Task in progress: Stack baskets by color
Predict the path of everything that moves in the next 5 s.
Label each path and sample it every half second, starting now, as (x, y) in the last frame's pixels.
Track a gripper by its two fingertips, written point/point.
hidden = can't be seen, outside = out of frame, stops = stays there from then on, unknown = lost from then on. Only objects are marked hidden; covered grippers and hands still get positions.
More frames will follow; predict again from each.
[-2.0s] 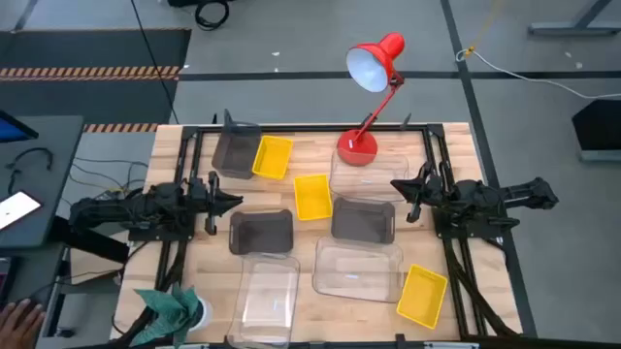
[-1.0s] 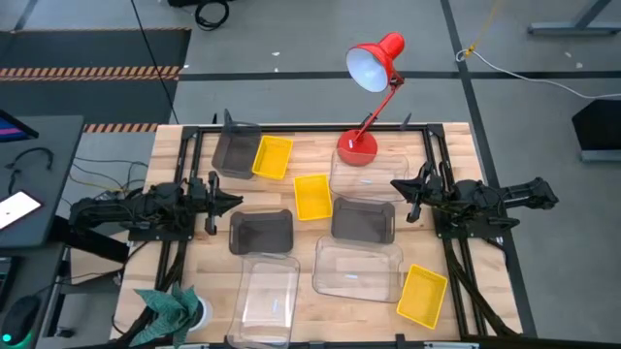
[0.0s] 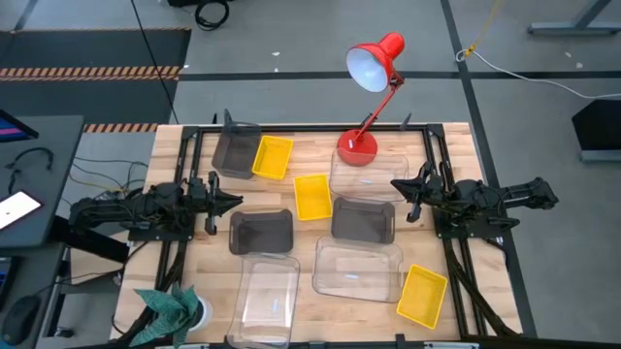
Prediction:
robot's left gripper: (242, 199)/(242, 201) (242, 199)/(242, 201) (242, 199)/(242, 201) (242, 198)/(242, 200) (234, 184)/(233, 185) (226, 183)/(226, 184) stops
robot's right gripper: (391, 181)/(391, 180) (400, 172)/(400, 171) (392, 186)/(392, 186) (375, 207)/(375, 206) (361, 236)/(361, 235) (350, 265)/(349, 260) (340, 285)/(340, 273) (341, 298)/(340, 285) (348, 302)/(349, 287) stops

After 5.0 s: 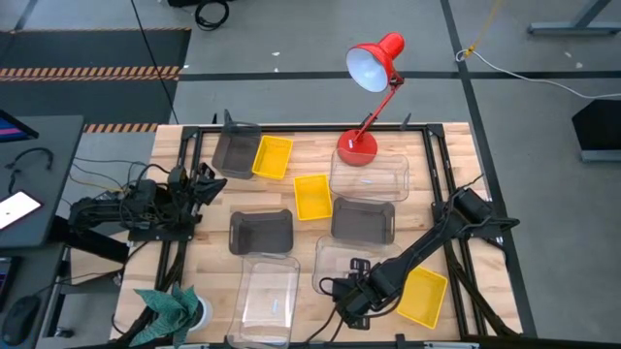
clear plastic basket: (357, 269) (357, 268) (360, 263) (363, 253) (367, 216) (371, 180) (373, 173) (374, 176) stops
robot's right gripper: (350, 303)/(351, 291) (349, 296)/(350, 295) (352, 295)/(353, 294) (356, 292)/(356, 292) (360, 247)/(360, 247) (361, 214)/(361, 214) (370, 199)/(370, 199) (371, 200)/(371, 200) (372, 196)/(372, 195) (371, 192)/(371, 192) (369, 201)/(370, 198)

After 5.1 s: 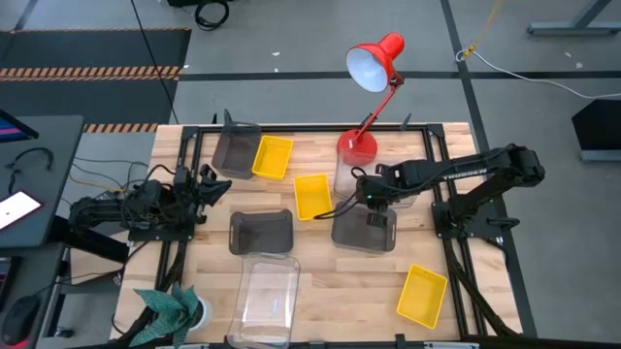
clear plastic basket: (264, 302) (264, 302) (264, 302) (264, 302) (264, 302) (264, 302) (263, 302) (263, 303) (263, 303) (276, 295) (298, 275)
robot's left gripper: (231, 183)/(230, 184) (231, 186)/(230, 187) (227, 205)/(227, 206) (257, 228)/(256, 233) (270, 244)/(268, 253) (275, 250)/(274, 258) (276, 253)/(274, 261) (278, 258)/(277, 262) (277, 257)/(277, 258) (279, 246)/(279, 246) (285, 230)/(285, 231)
robot's right gripper: (369, 203)/(370, 198) (360, 198)/(362, 188) (344, 191)/(346, 180) (348, 194)/(350, 183) (350, 192)/(352, 181) (349, 192)/(351, 182) (349, 192)/(351, 182) (348, 192)/(350, 181) (348, 192)/(351, 182) (353, 195)/(355, 184) (357, 202)/(358, 190)

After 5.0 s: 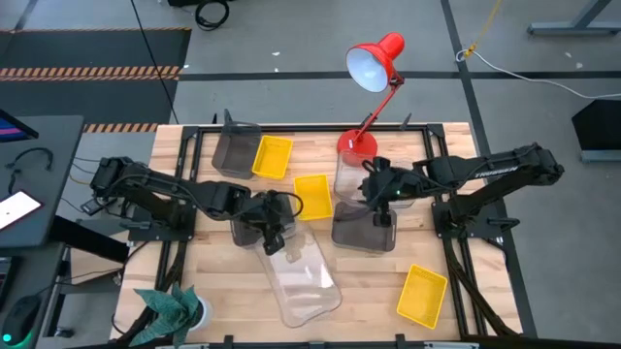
clear plastic basket: (298, 275) (316, 269) (326, 272) (323, 277) (324, 277) (327, 277) (330, 276) (334, 274) (340, 265) (350, 248) (365, 214)
robot's left gripper: (285, 230)/(285, 231) (291, 230)/(291, 231) (286, 243)/(286, 243) (283, 259)/(284, 259) (287, 259)/(287, 259) (290, 257)/(290, 257) (298, 256)/(298, 256) (295, 254)/(303, 258) (300, 255)/(307, 264) (305, 232)/(311, 240) (319, 193)/(324, 201)
robot's right gripper: (357, 202)/(358, 190) (359, 218)/(357, 206) (361, 227)/(359, 215) (370, 260)/(364, 248) (376, 285)/(367, 276) (372, 284)/(363, 278) (372, 287)/(370, 286) (371, 285)/(371, 285) (376, 283)/(376, 283) (390, 269)/(390, 269) (404, 238)/(404, 238)

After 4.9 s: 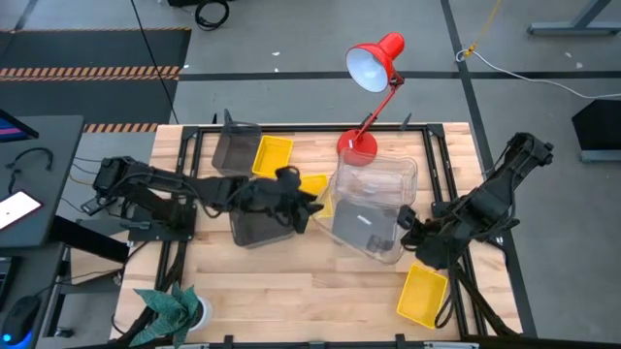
clear plastic basket: (362, 219) (374, 195) (377, 173) (382, 166) (381, 169) (381, 171) (379, 174) stops
robot's left gripper: (318, 198)/(323, 206) (323, 172)/(327, 179) (332, 157)/(337, 164) (336, 156)/(341, 163) (336, 171)/(340, 178) (337, 174)/(342, 181) (335, 176)/(340, 184) (309, 177)/(310, 188) (300, 202)/(297, 213) (298, 222)/(294, 234) (296, 217)/(292, 228)
robot's right gripper: (401, 243)/(401, 243) (411, 219)/(411, 219) (410, 201)/(410, 201) (415, 192)/(415, 191) (418, 186)/(418, 186) (423, 183)/(417, 180) (424, 185)/(416, 180) (406, 192)/(403, 183) (377, 217)/(377, 207) (396, 270)/(392, 261) (411, 288)/(405, 280)

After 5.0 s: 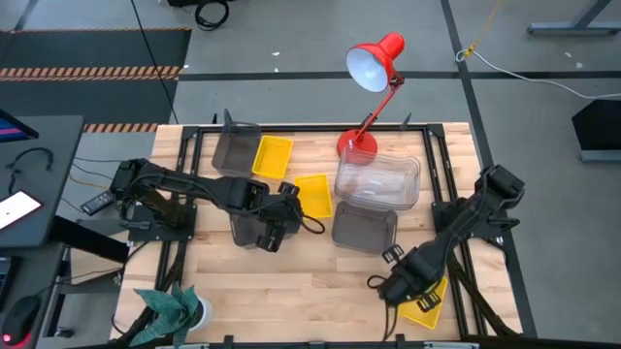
yellow basket: (422, 296) (422, 296) (416, 299) (405, 305) (376, 289) (358, 290) (353, 291) (354, 292) (354, 293) (352, 292) (342, 288)
robot's left gripper: (296, 217)/(292, 228) (303, 229)/(298, 240) (297, 223)/(293, 235) (291, 221)/(288, 234) (288, 224)/(284, 236) (286, 224)/(283, 236) (287, 224)/(284, 236) (284, 221)/(282, 234) (284, 221)/(281, 234) (279, 218)/(276, 231) (268, 219)/(265, 232)
robot's right gripper: (411, 288)/(405, 280) (409, 288)/(402, 281) (406, 290)/(405, 289) (401, 289)/(400, 288) (379, 276)/(379, 276) (362, 279)/(362, 279) (358, 274)/(358, 274) (356, 276)/(357, 269) (356, 276)/(357, 268) (357, 280)/(358, 273) (342, 272)/(342, 272)

